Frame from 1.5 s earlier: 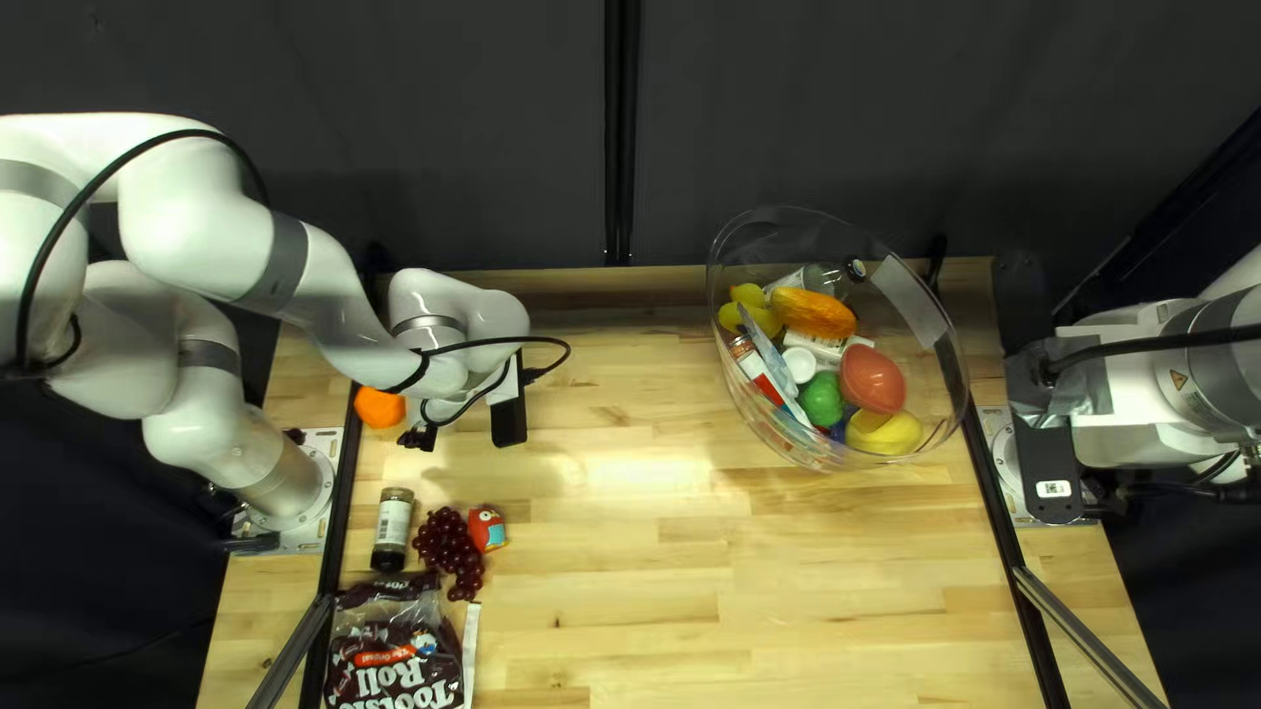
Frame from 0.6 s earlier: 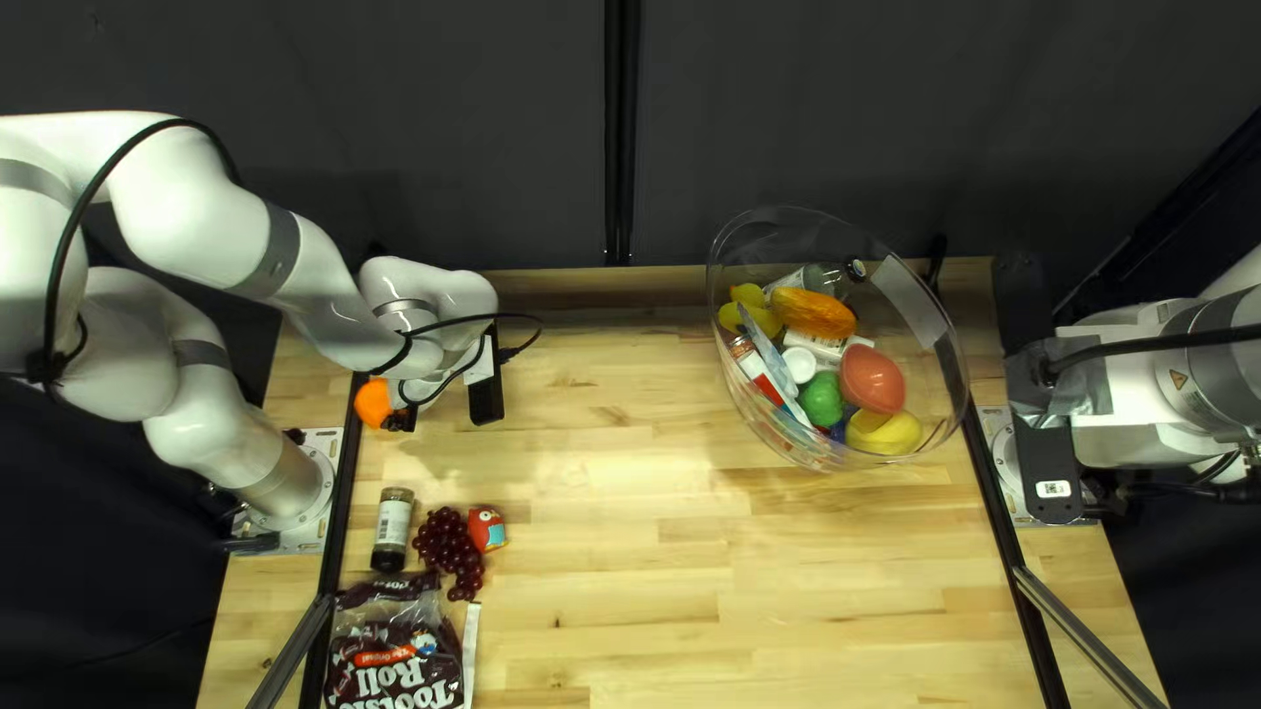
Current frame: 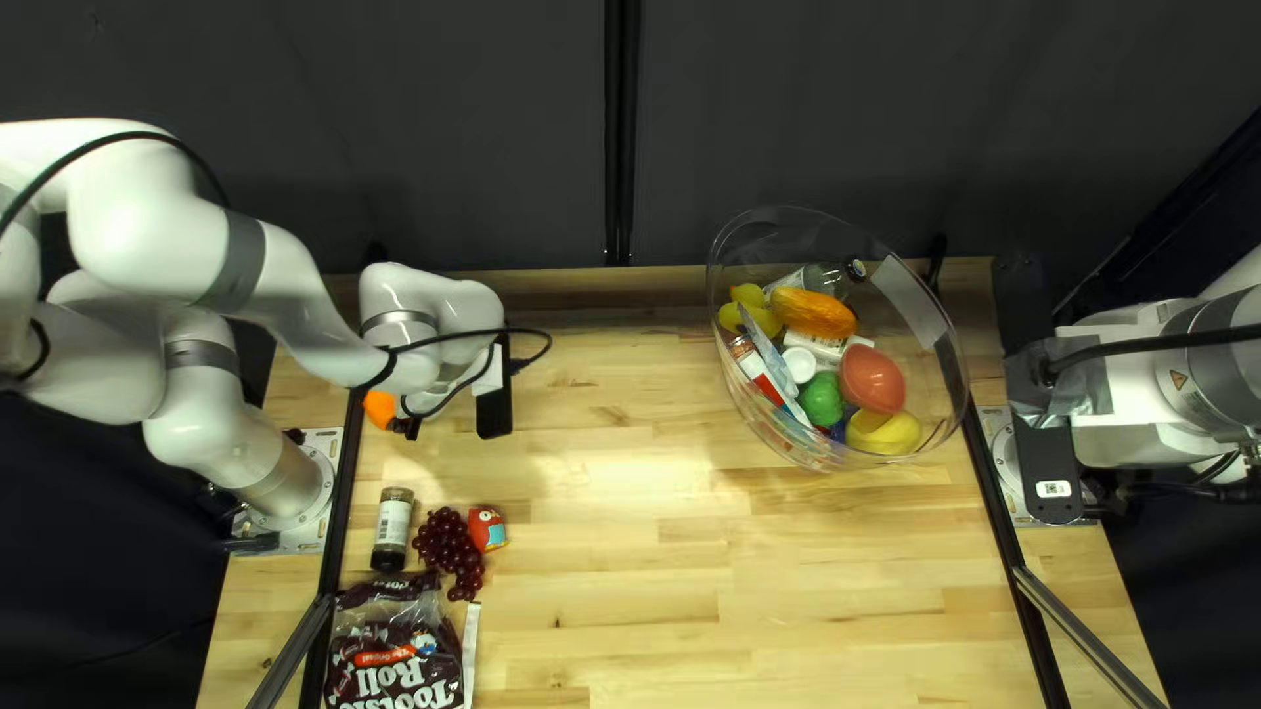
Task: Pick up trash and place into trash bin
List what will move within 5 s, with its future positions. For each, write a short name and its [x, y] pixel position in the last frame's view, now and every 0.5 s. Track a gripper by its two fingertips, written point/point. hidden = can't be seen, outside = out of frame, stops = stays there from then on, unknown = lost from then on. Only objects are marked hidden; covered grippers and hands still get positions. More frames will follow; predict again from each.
orange fruit: [386, 404] [492, 384] [599, 365] [697, 340] [785, 308] [811, 315] [741, 310] stops
left gripper: [390, 423]/[396, 380] [491, 404]/[503, 362] [592, 385]/[610, 343] [686, 359]/[710, 319] [772, 324]/[800, 288] [783, 326]/[828, 273] [699, 406]/[743, 352] [614, 487]/[643, 425] [563, 511]/[566, 443] [572, 523]/[551, 459] [574, 527]/[551, 464]

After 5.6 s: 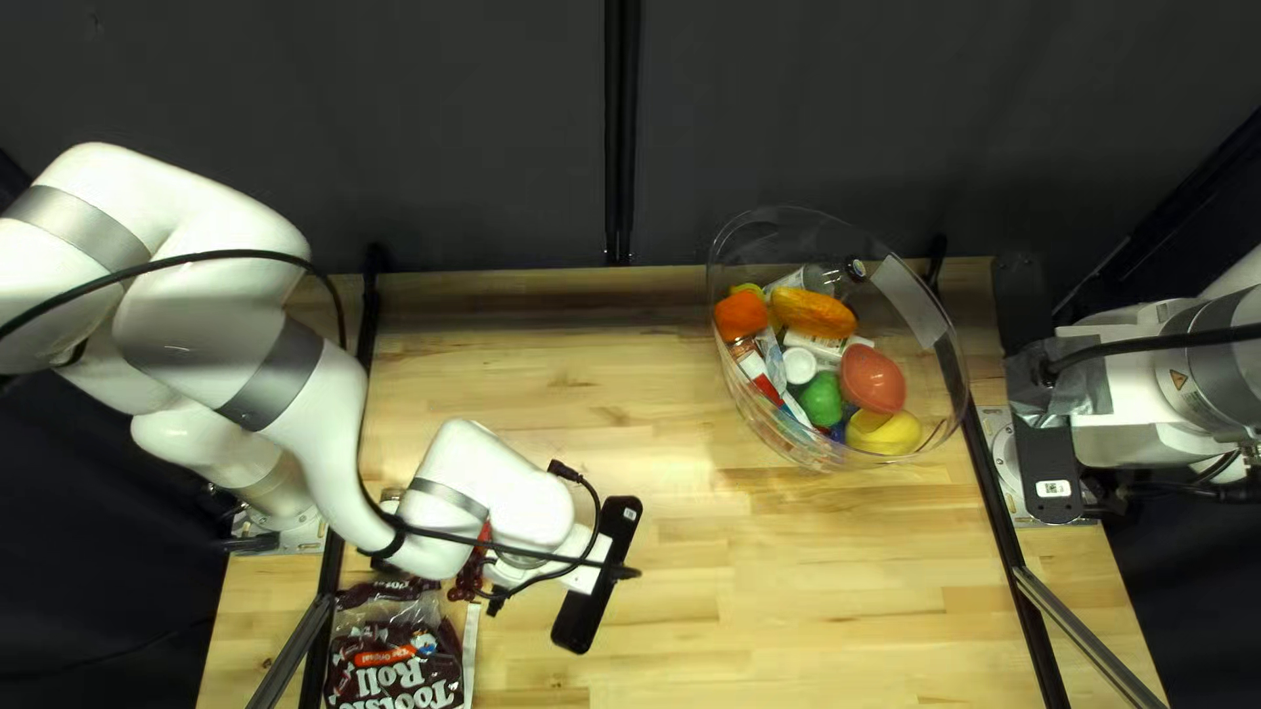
small red and blue toy: [487, 528] [487, 528] hidden hidden hidden hidden hidden hidden [841, 425] stops
left gripper: [491, 561]/[524, 504] [471, 553]/[512, 502] [462, 545]/[495, 508] [460, 539]/[490, 508] [530, 499]/[558, 467] [638, 438]/[664, 407] [745, 378]/[769, 346] [798, 341]/[834, 294] [711, 386]/[753, 333] [625, 451]/[669, 397] [547, 516]/[590, 462]

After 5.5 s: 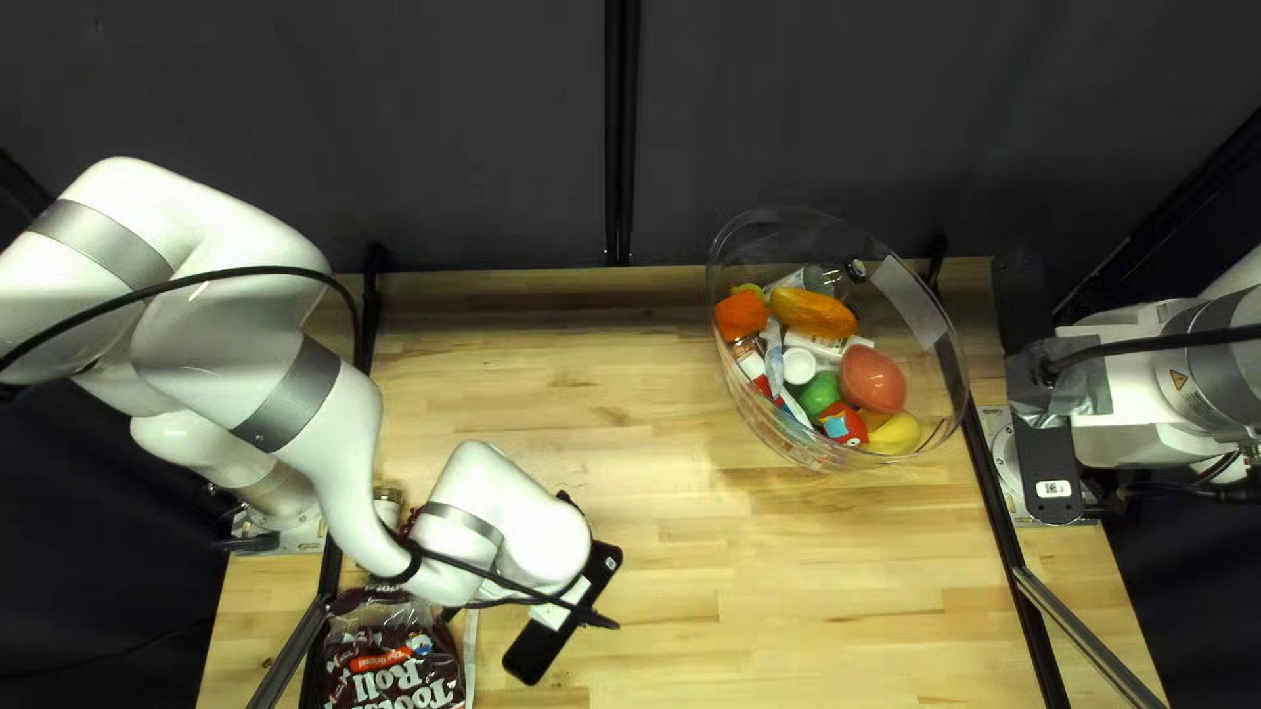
bunch of dark red grapes: hidden hidden [443, 546] [512, 536] hidden hidden [851, 323] [841, 354] [831, 364] stops
left gripper: [471, 579]/[514, 524] [432, 566]/[472, 518] [434, 551]/[455, 526] [498, 540]/[518, 514] [581, 477]/[601, 451] [686, 409]/[706, 384] [791, 342]/[811, 316] [803, 338]/[844, 285] [722, 382]/[756, 322] [637, 442]/[661, 379] [563, 509]/[576, 445]

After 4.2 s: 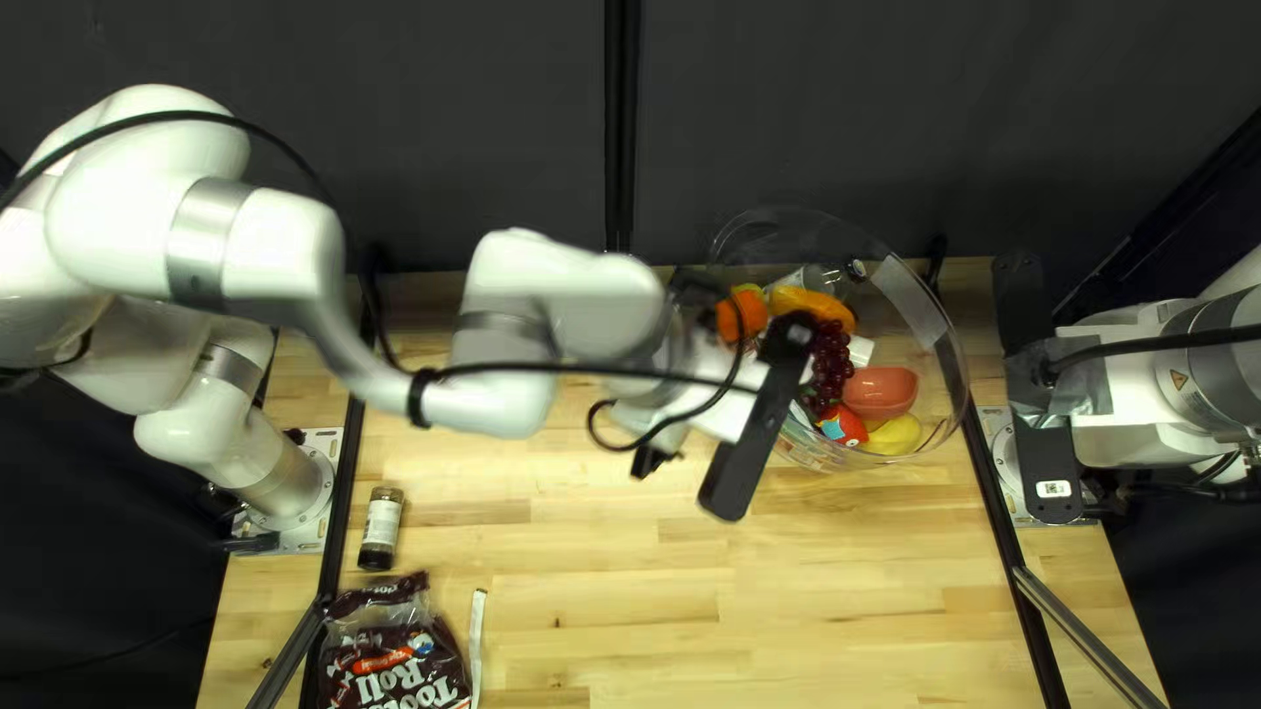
Tootsie Roll candy bag: [398, 656] [398, 656] [398, 656] [398, 656] [398, 656] [409, 652] [439, 642] [470, 633] [582, 578] [708, 435] [830, 324]
left gripper: [676, 408]/[705, 345] [601, 474]/[620, 411] [527, 541]/[536, 477] [452, 608]/[451, 543] [434, 608]/[433, 560] [432, 604]/[432, 570] [455, 597]/[455, 574] [478, 589]/[478, 577] [592, 542]/[592, 530] [707, 393]/[707, 379] [819, 270]/[815, 256]

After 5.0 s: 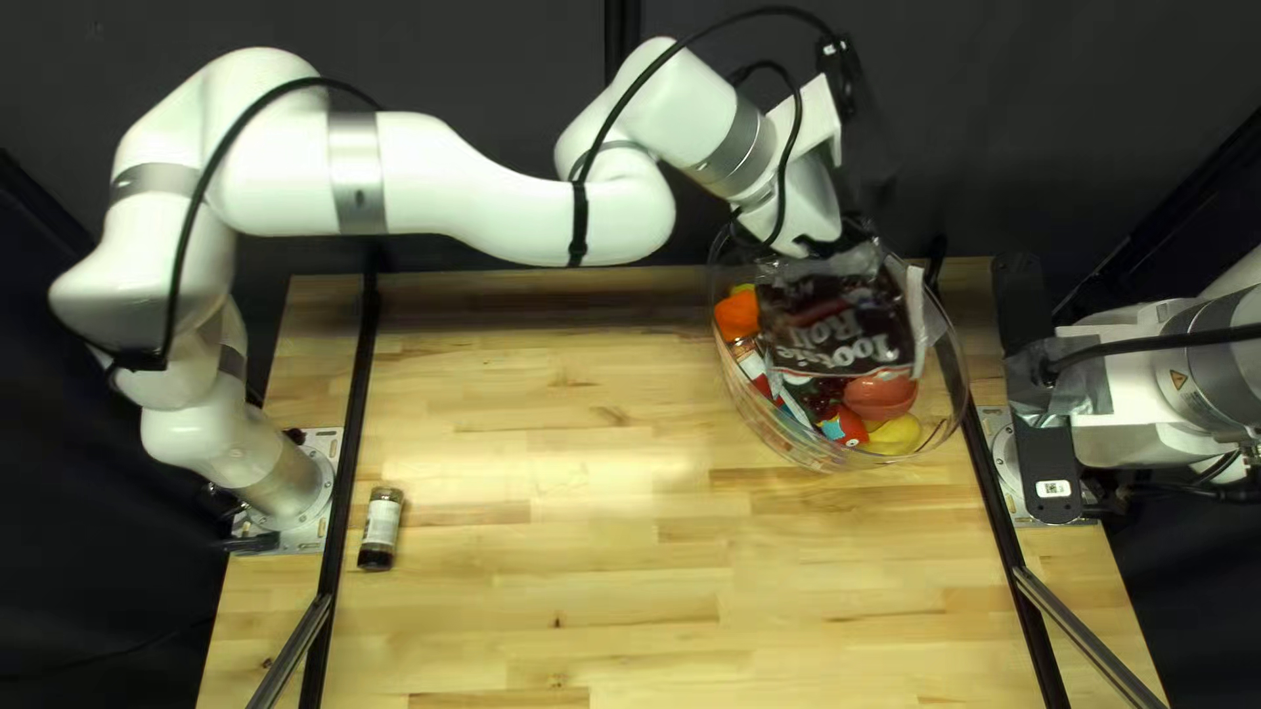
Tootsie Roll candy bag: [839, 315] [848, 327] [857, 340] stops
left gripper: [827, 260]/[824, 246] [800, 277]/[783, 246] [773, 294]/[743, 246] [696, 376]/[661, 319] [585, 500]/[552, 441] [492, 523]/[443, 476] [427, 528]/[372, 492] [422, 530]/[364, 499] [425, 534]/[366, 501] [423, 528]/[366, 492] [414, 523]/[364, 497]

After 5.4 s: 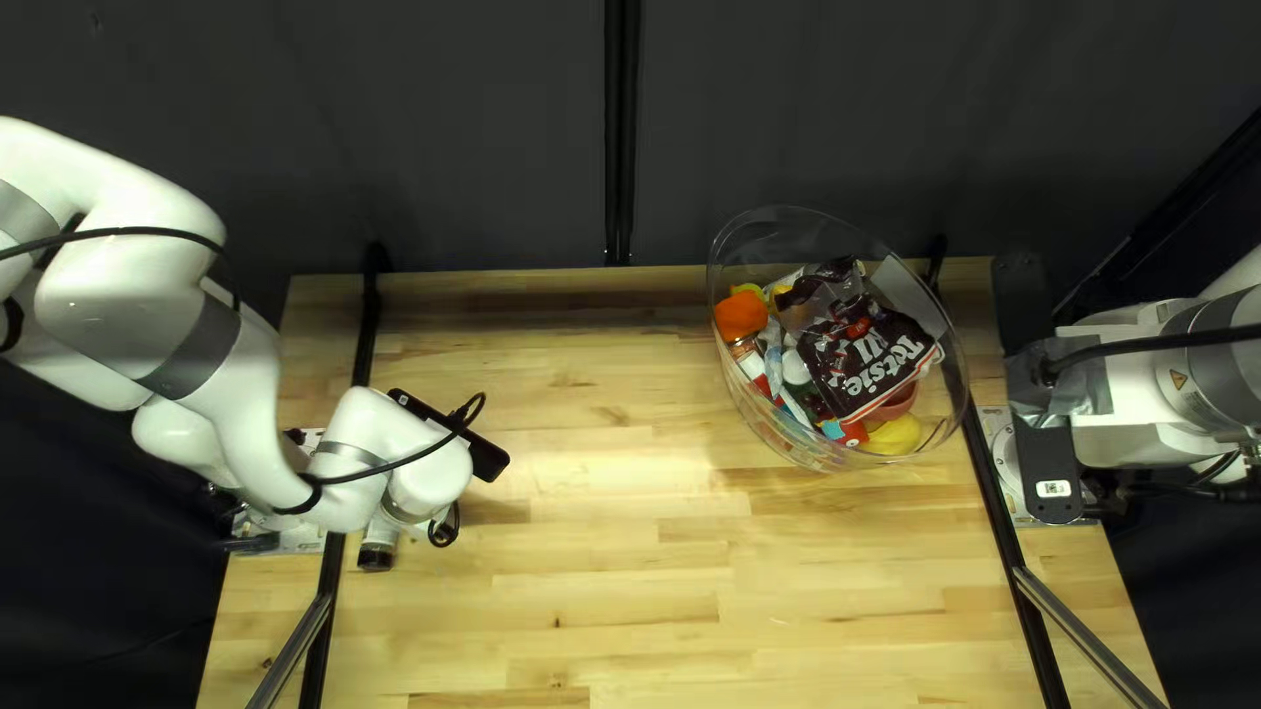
spice bottle with black cap: [380, 530] [397, 537] [493, 546] [633, 441] [778, 331] [812, 309] [845, 288] hidden hidden hidden hidden
left gripper: [406, 520]/[363, 504] [421, 527]/[387, 510] [518, 536]/[487, 514] [653, 436]/[628, 410] [794, 333]/[776, 301] [829, 312]/[803, 278] [865, 291]/[829, 254] [820, 325]/[784, 279] [776, 358]/[739, 305] [722, 396]/[686, 337] [688, 420]/[654, 358]

